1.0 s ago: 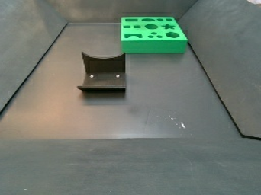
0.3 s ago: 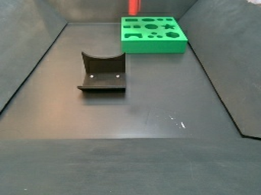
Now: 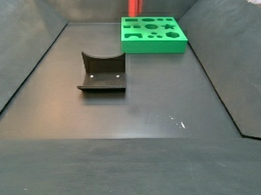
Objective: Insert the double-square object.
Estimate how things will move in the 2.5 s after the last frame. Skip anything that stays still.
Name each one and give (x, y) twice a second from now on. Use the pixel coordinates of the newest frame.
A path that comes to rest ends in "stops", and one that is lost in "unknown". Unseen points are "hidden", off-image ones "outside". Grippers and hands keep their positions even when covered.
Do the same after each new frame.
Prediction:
red double-square peg: (135, 4) (136, 6) (136, 7) (133, 8) (133, 9) (132, 12)

